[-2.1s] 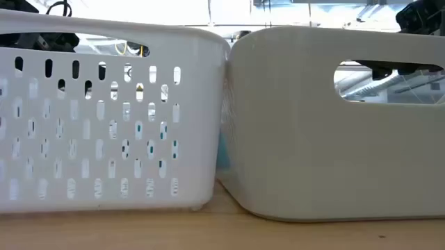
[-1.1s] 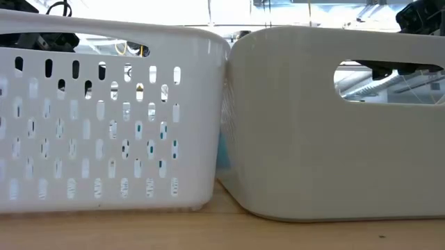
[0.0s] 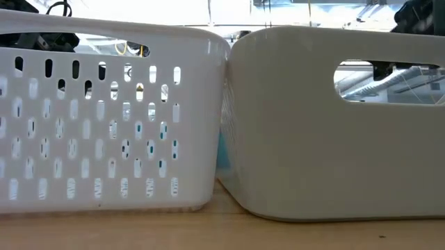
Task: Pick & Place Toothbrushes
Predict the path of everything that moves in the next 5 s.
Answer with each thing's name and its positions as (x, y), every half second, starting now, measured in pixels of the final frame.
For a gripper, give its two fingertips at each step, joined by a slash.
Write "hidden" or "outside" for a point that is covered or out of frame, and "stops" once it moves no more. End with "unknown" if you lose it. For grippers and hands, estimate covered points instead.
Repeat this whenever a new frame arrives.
left gripper: (106, 82)/(98, 87) (120, 72)/(113, 76) (125, 64)/(119, 68) (128, 60)/(122, 64) stops
right gripper: (345, 53)/(350, 55) (335, 40)/(341, 42) (332, 28)/(337, 30) (340, 50)/(345, 51) (358, 101)/(364, 101) (354, 140)/(371, 140) (353, 153)/(373, 153) (352, 159)/(373, 159) (352, 163)/(374, 163) (356, 158)/(375, 158) (353, 158)/(368, 158)

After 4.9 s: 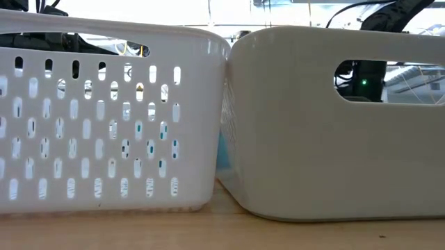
packaged blue toothbrush: hidden hidden hidden hidden hidden hidden hidden (284, 21) (250, 19) (231, 24) (226, 27)
left gripper: (128, 60)/(122, 64) (128, 60)/(122, 64) (128, 60)/(122, 64) (125, 55)/(121, 59) (121, 46)/(119, 50) (117, 39)/(117, 44) (117, 37)/(117, 45) (124, 29)/(124, 42) (156, 6)/(154, 23) (197, 3)/(195, 20) (219, 0)/(216, 21)
right gripper: (352, 157)/(369, 157) (359, 163)/(368, 163) (360, 165)/(366, 165) (348, 136)/(353, 137) (329, 87)/(334, 89) (311, 46)/(315, 48) (297, 31)/(301, 30) (276, 22)/(279, 17) (241, 19)/(243, 12) (221, 22)/(223, 16) (216, 26)/(218, 19)

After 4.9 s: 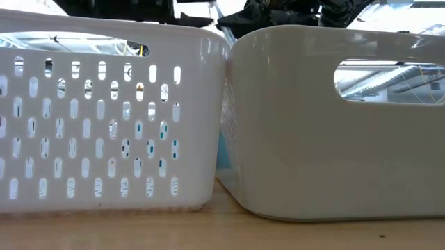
packaged blue toothbrush: (226, 27) (226, 27) (226, 27) hidden (175, 78) hidden (153, 96) (154, 97) (147, 98) hidden hidden
left gripper: (216, 0)/(214, 20) (231, 1)/(222, 25) (230, 9)/(229, 12) (201, 42)/(199, 44) (170, 74)/(167, 76) (151, 81)/(147, 83) (157, 92)/(153, 94) (160, 94)/(156, 96) (159, 97)/(155, 98) (158, 102)/(154, 104) (157, 109)/(153, 111)
right gripper: (216, 26)/(218, 20) (216, 25)/(217, 17) (216, 27)/(217, 19) (239, 35)/(240, 27) (261, 42)/(264, 33) (265, 44)/(269, 35) (272, 41)/(276, 33) (293, 33)/(297, 27) (295, 33)/(299, 27) stops

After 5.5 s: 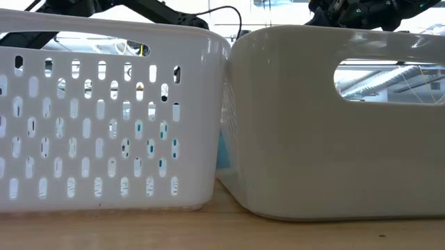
left gripper: (156, 117)/(152, 118) (158, 112)/(154, 113) (158, 114)/(152, 115) (161, 114)/(149, 115) (165, 110)/(149, 110) (175, 87)/(158, 87) (177, 67)/(158, 67) (161, 63)/(140, 63) (132, 82)/(106, 82) (106, 108)/(79, 108) (103, 125)/(76, 125)

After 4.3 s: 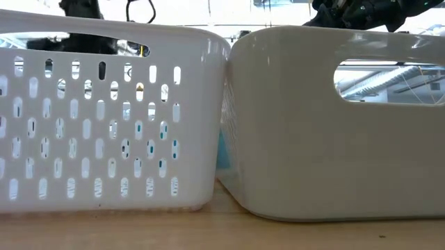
left gripper: (108, 101)/(80, 101) (104, 118)/(77, 118) (100, 135)/(74, 135) (97, 142)/(74, 142) (93, 142)/(78, 142) (90, 142)/(81, 142) (97, 125)/(92, 125) (120, 85)/(115, 87) (153, 31)/(149, 34) (177, 0)/(172, 0) (181, 5)/(174, 7)

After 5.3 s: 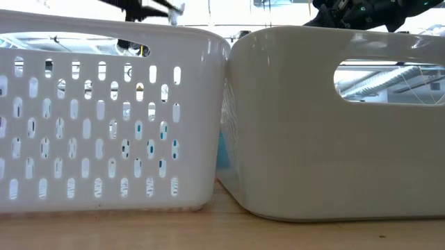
packaged toothbrush: (176, 17) hidden hidden (163, 90) (146, 99) hidden hidden hidden hidden hidden hidden
left gripper: (181, 12)/(171, 17) (179, 54)/(173, 58) (173, 72)/(167, 75) (167, 90)/(161, 92) (154, 104)/(149, 106) (147, 116)/(141, 117) (150, 115)/(139, 116) (153, 115)/(136, 115) (157, 109)/(136, 109) (165, 81)/(148, 82) (170, 56)/(151, 57)

